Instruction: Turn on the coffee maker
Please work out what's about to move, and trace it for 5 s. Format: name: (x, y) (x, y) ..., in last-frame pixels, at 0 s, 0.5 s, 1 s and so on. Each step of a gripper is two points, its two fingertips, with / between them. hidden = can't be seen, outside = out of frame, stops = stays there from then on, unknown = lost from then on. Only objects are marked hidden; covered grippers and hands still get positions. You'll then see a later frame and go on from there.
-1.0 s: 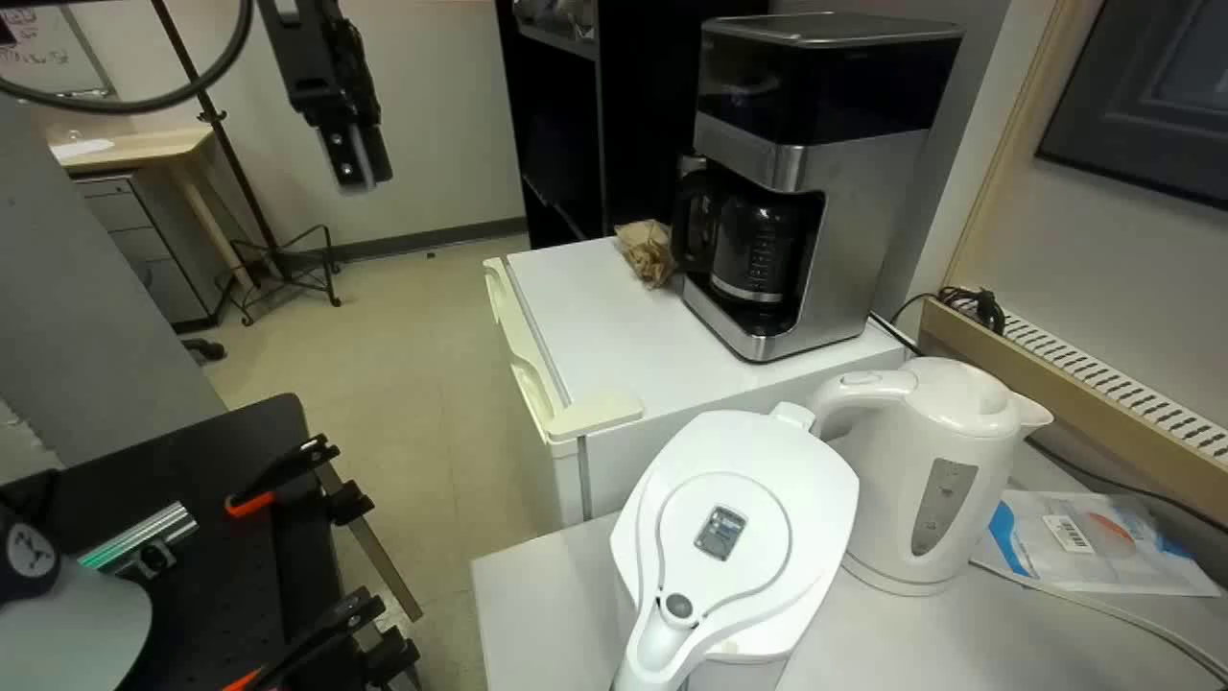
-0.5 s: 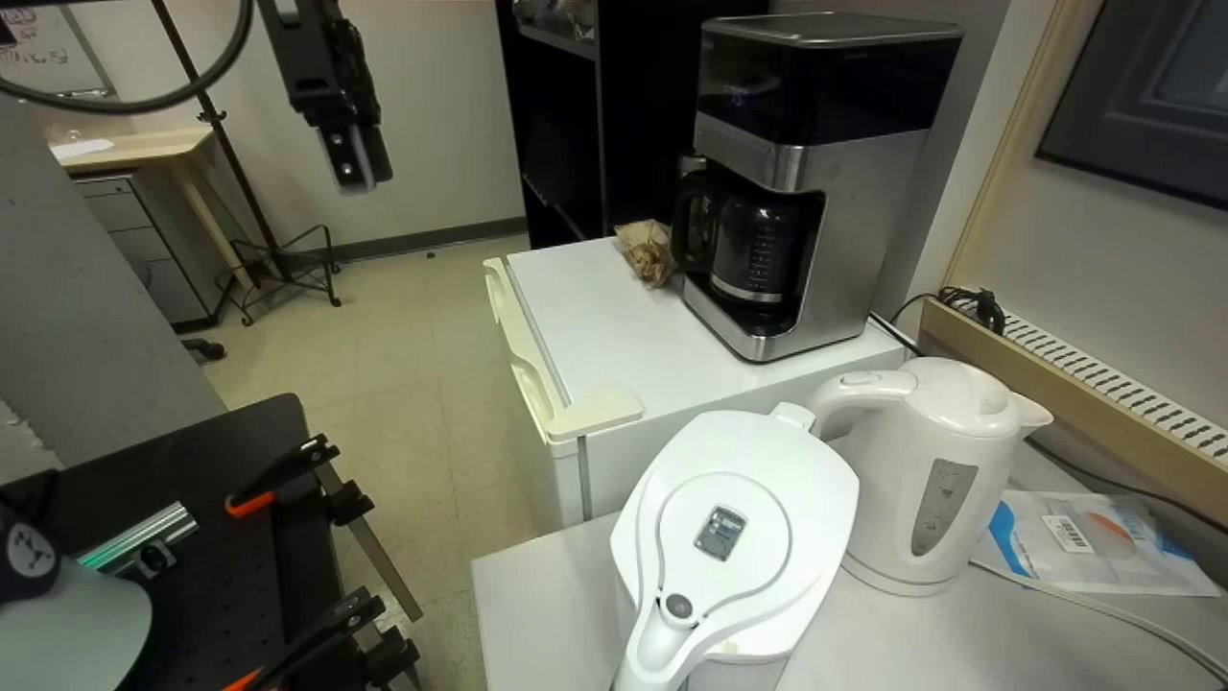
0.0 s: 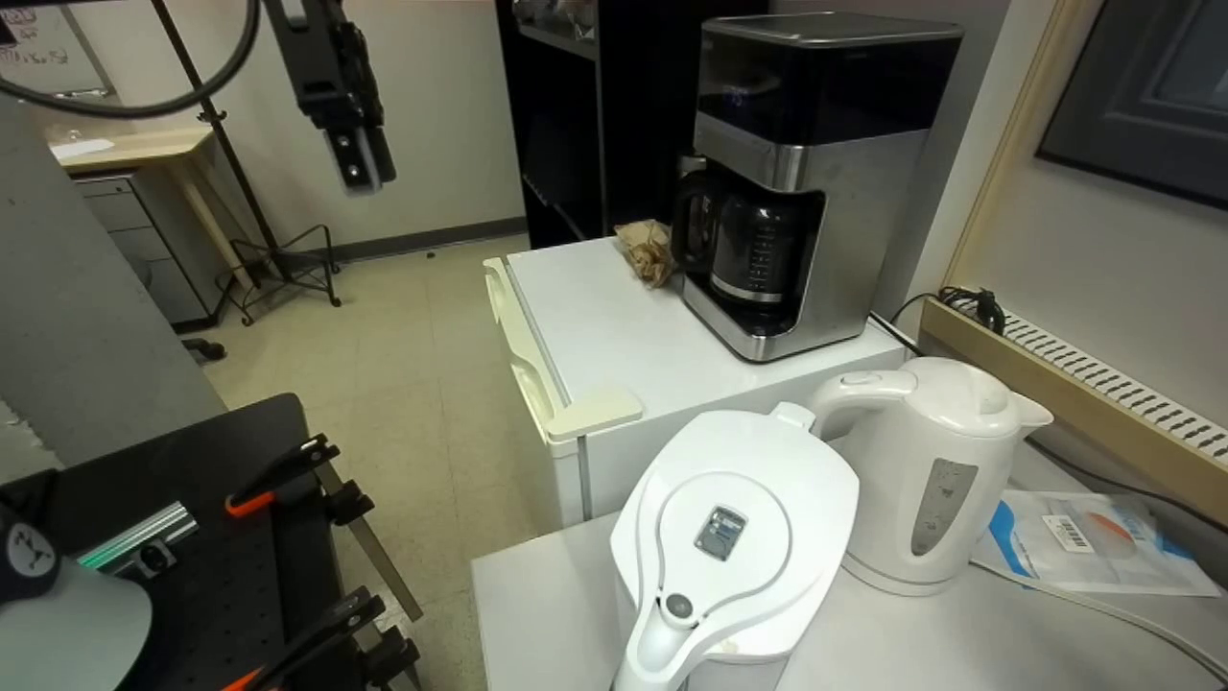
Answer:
gripper: (371, 193)/(389, 184) (466, 201)/(449, 198) (547, 186)/(515, 197) (570, 168)/(564, 171) (603, 163)/(602, 163) (635, 158)/(634, 158) (659, 152)/(659, 153) (672, 143)/(672, 143) (687, 143)/(686, 143) stops

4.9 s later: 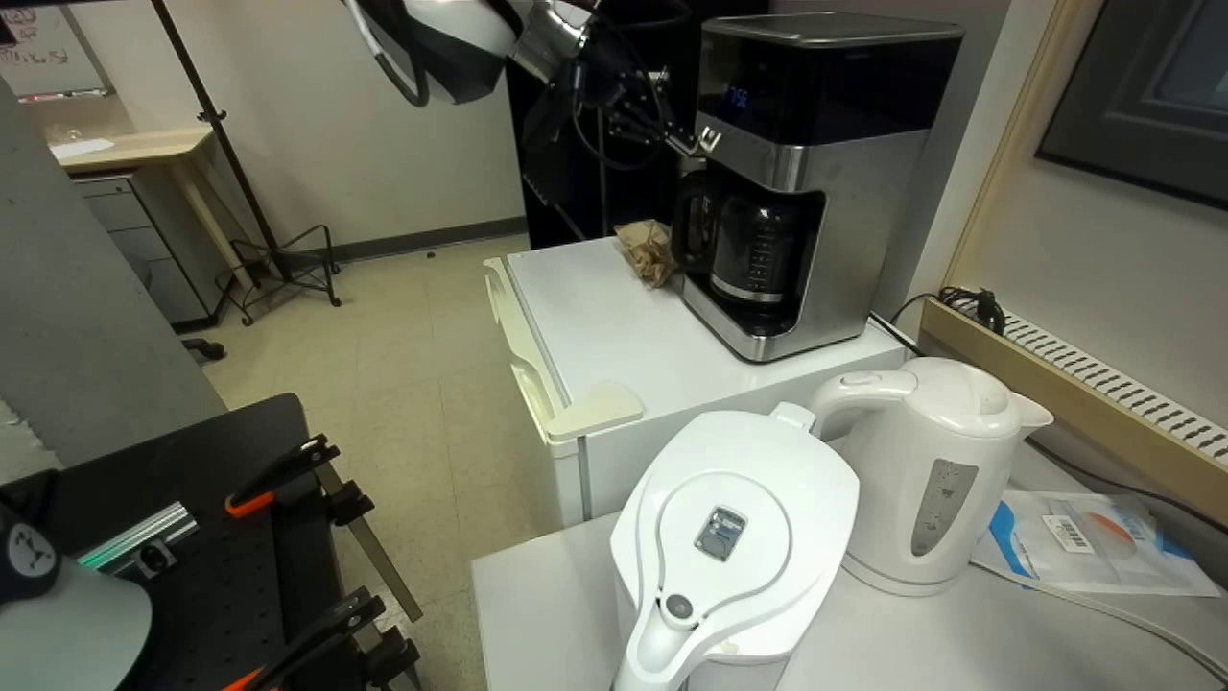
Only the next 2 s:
gripper: (693, 147)/(693, 147) (694, 146)/(693, 147) (697, 143)/(697, 144) (698, 140)/(697, 140) (683, 124)/(683, 124)

